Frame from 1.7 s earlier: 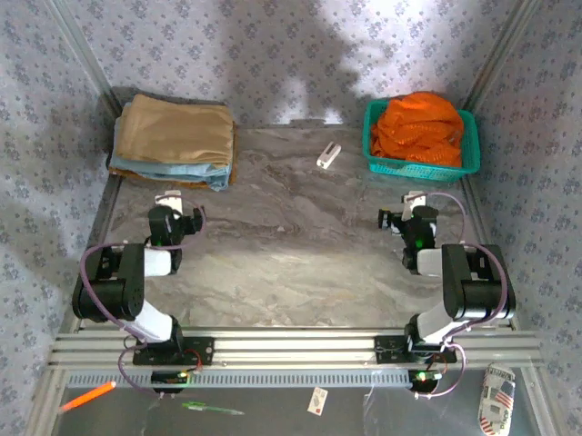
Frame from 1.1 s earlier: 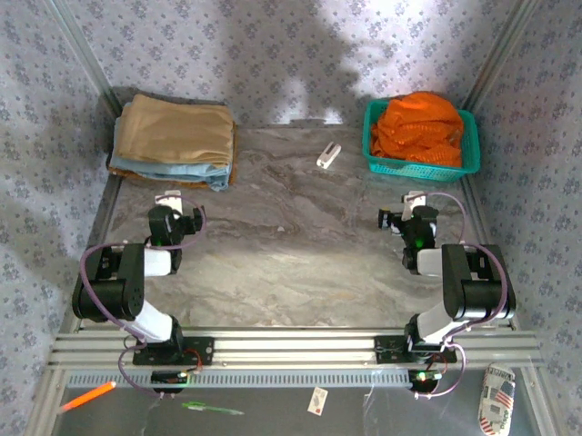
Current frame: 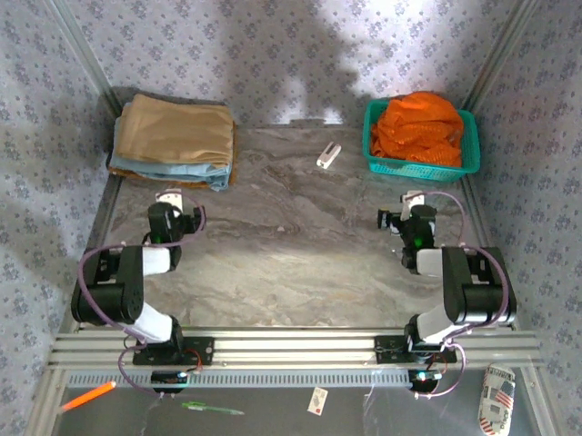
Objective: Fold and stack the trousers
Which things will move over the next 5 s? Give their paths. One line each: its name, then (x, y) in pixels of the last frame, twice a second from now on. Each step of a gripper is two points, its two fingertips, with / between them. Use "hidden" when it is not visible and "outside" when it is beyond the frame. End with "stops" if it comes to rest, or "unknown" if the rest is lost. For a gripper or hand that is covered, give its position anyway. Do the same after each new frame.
orange trousers: (417, 131) (417, 131) (417, 131) (417, 131) (417, 131) (413, 130) (397, 127) (352, 155) (304, 231) (298, 245) (301, 242)
teal plastic basket: (421, 138) (421, 138) (421, 138) (421, 138) (421, 138) (415, 142) (398, 156) (394, 162) (390, 162) (390, 162) (382, 159)
robot's left gripper: (166, 210)/(197, 207) (131, 181)/(163, 164) (141, 229)/(161, 206) (195, 221)/(214, 206) (199, 215)/(218, 201) (204, 210)/(220, 200) (202, 217)/(218, 209) (199, 226)/(216, 218) (164, 228)/(188, 210) (254, 253)/(288, 260) (274, 254)/(282, 255)
robot's right gripper: (386, 209)/(417, 209) (415, 157)/(448, 174) (409, 137)/(438, 155) (391, 139)/(419, 148) (400, 150)/(404, 152) (409, 124)/(410, 124) (417, 67)/(418, 67) (334, 79)/(335, 79) (269, 215)/(292, 196) (378, 190)/(409, 201) (399, 185)/(411, 202)

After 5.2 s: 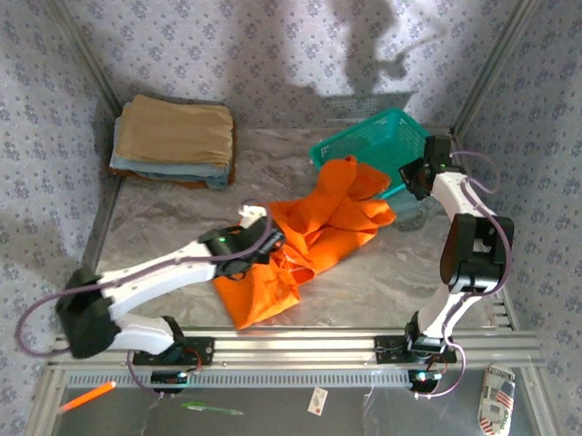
orange trousers: (301, 241) (289, 236) (294, 237) (296, 237) (296, 237) (296, 237) (278, 235) (255, 236) (248, 235) stops
teal plastic basket: (376, 157) (394, 160) (400, 160) stops
robot's left gripper: (255, 241)/(255, 241) (174, 245)/(174, 245) (148, 247)/(182, 228) (262, 255)/(289, 266) (270, 272)/(282, 279) (270, 279)/(270, 279) (184, 214)/(184, 214) (127, 202)/(127, 202) (108, 230)/(128, 203) (265, 194)/(298, 199) (337, 186)/(362, 204)
robot's right gripper: (407, 180)/(407, 180) (423, 178)/(425, 181) (420, 170)/(432, 189) (383, 208)/(402, 221) (392, 229)/(411, 243) (393, 229)/(412, 243) (388, 234)/(407, 247) (382, 236)/(402, 249) (372, 205)/(393, 221) (397, 184)/(415, 205) (407, 180)/(420, 202)

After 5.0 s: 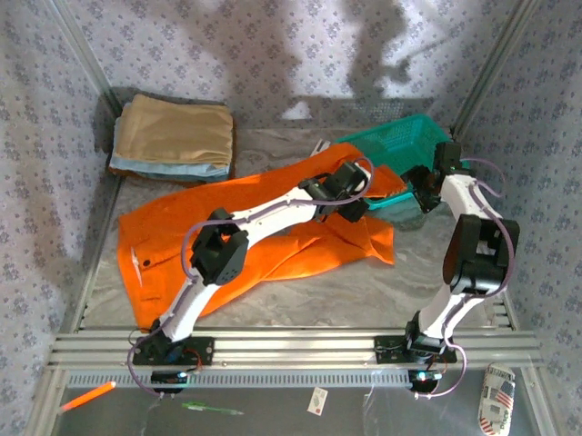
orange trousers: (248, 235) (248, 235) (248, 237) (248, 239) (248, 242) (248, 243) (248, 243) (249, 243) (251, 244) (253, 246) (255, 247)
teal plastic basket: (402, 160) (398, 161) (400, 160) (407, 157) (414, 154) stops
robot's left gripper: (337, 190)/(359, 206) (333, 206)/(339, 212) (325, 190)/(325, 190) (310, 238)/(310, 238) (293, 233)/(321, 247) (220, 276)/(248, 273) (211, 294)/(236, 286) (228, 295)/(254, 292) (229, 286)/(229, 286) (199, 266)/(199, 266) (193, 254)/(193, 254)
robot's right gripper: (406, 181)/(419, 202) (414, 188)/(415, 191) (418, 190)/(420, 194) (427, 181)/(428, 184) (409, 193)/(422, 212) (376, 266)/(393, 284) (383, 259)/(393, 276) (390, 260)/(393, 269) (397, 250)/(397, 250) (417, 223)/(417, 223) (411, 226)/(416, 235)

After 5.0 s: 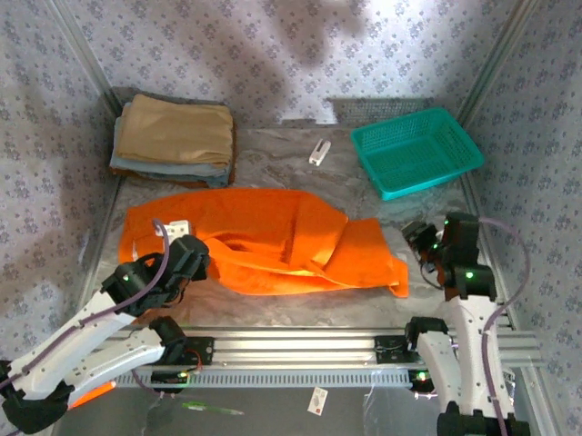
orange trousers: (255, 247) (255, 247) (255, 247) (254, 245) (254, 244) (258, 242) (267, 242) (276, 241) (284, 242) (294, 250) (295, 249)
robot's left gripper: (193, 254)/(193, 254) (196, 261)/(196, 261) (196, 261)/(196, 261) (200, 262)/(200, 262) (203, 263)/(203, 263) (203, 263)/(203, 263) (203, 263)/(203, 263) (194, 254)/(194, 254) (221, 269)/(221, 269) (224, 277)/(243, 287) (193, 295)/(212, 282)
robot's right gripper: (407, 230)/(413, 240) (358, 276)/(371, 294) (367, 265)/(368, 265) (353, 185)/(354, 185) (360, 182)/(374, 194) (374, 262)/(390, 270) (384, 258)/(384, 258) (434, 211)/(434, 211) (485, 216)/(485, 216) (477, 207)/(485, 229) (373, 263)/(373, 263)

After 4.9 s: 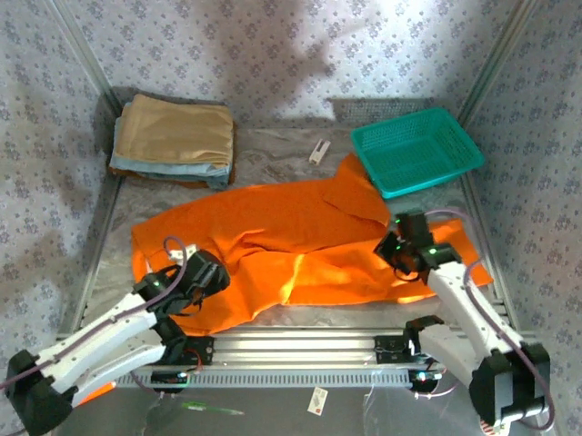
orange trousers: (295, 250) (294, 246) (292, 242) (286, 243) (280, 245) (275, 246) stops
teal plastic basket: (416, 153) (416, 153) (416, 153) (416, 153) (416, 153) (416, 153) (416, 153) (416, 153) (416, 151) (416, 145) (415, 139)
robot's left gripper: (197, 285)/(221, 274) (190, 289)/(199, 273) (180, 263)/(185, 252) (155, 258)/(159, 248) (219, 273)/(231, 267) (201, 290)/(208, 282) (203, 274)/(210, 268) (206, 269)/(213, 262) (200, 271)/(207, 263) (198, 270)/(210, 255) (191, 231)/(203, 216)
robot's right gripper: (383, 250)/(383, 250) (374, 266)/(374, 267) (387, 259)/(387, 259) (380, 263)/(381, 264) (340, 273)/(340, 273) (316, 297)/(316, 297) (377, 256)/(377, 256) (400, 267)/(400, 267) (394, 204)/(394, 204) (384, 184)/(384, 184) (327, 194)/(340, 196)

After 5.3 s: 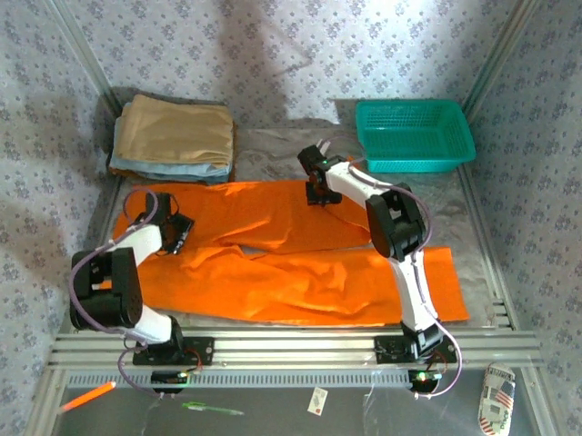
robot's left gripper: (180, 242)/(187, 226) (173, 248)/(180, 232) (166, 257)/(175, 238) (169, 251)/(181, 231) (171, 231)/(179, 213) (168, 237)/(177, 212) (193, 254)/(214, 239) (189, 277)/(211, 264) (185, 295)/(204, 280) (185, 284)/(202, 268) (195, 286)/(209, 272)
robot's right gripper: (317, 200)/(332, 199) (333, 195)/(334, 195) (420, 218)/(433, 225) (402, 217)/(404, 219) (396, 225)/(396, 226) (396, 214)/(403, 220) (342, 256)/(362, 257) (342, 258)/(346, 258) (361, 249)/(361, 249) (358, 246)/(376, 248) (402, 258)/(402, 258)

